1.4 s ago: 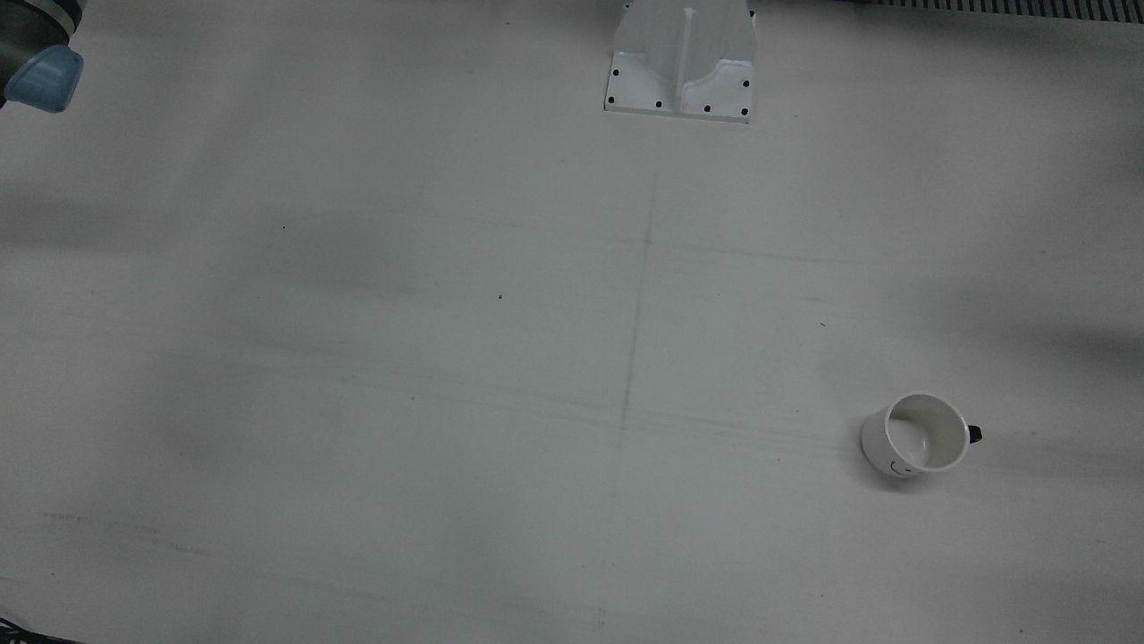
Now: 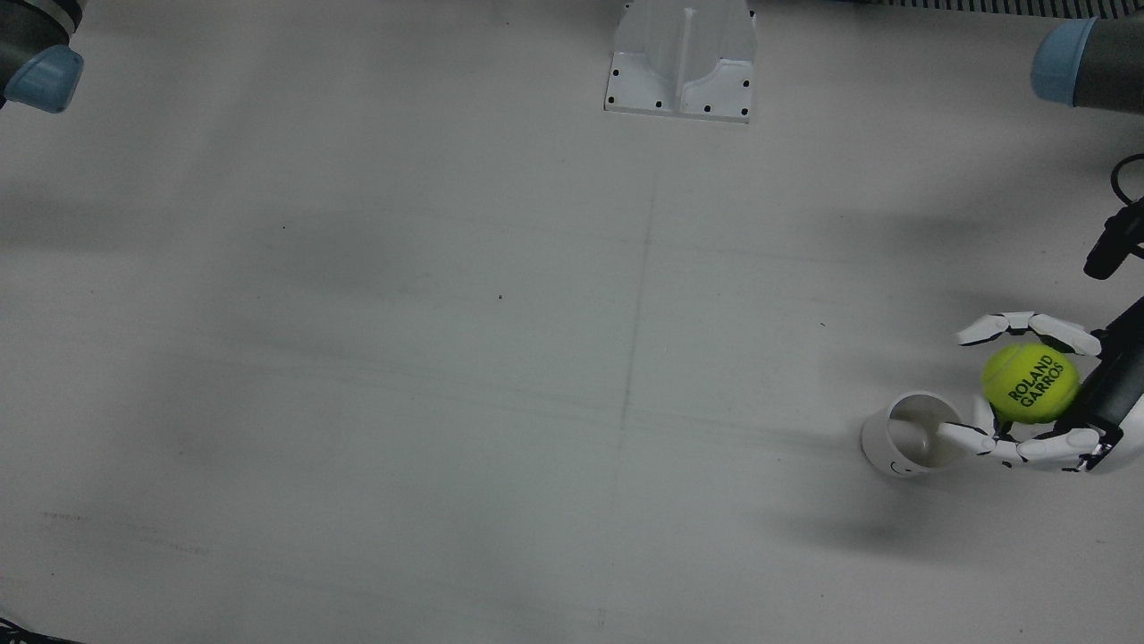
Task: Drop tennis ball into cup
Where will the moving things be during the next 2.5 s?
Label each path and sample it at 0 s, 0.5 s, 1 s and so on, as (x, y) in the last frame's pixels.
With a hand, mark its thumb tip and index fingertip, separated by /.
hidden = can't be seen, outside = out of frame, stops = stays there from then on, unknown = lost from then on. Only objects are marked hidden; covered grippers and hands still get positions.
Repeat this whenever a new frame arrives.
yellow tennis ball: (1030, 383) (988, 404) (947, 425) (919, 439) stops
five-fingered robot hand: (960, 338)/(940, 429) (957, 326)/(954, 465) (953, 314)/(967, 500) (951, 306)/(976, 522) outside outside

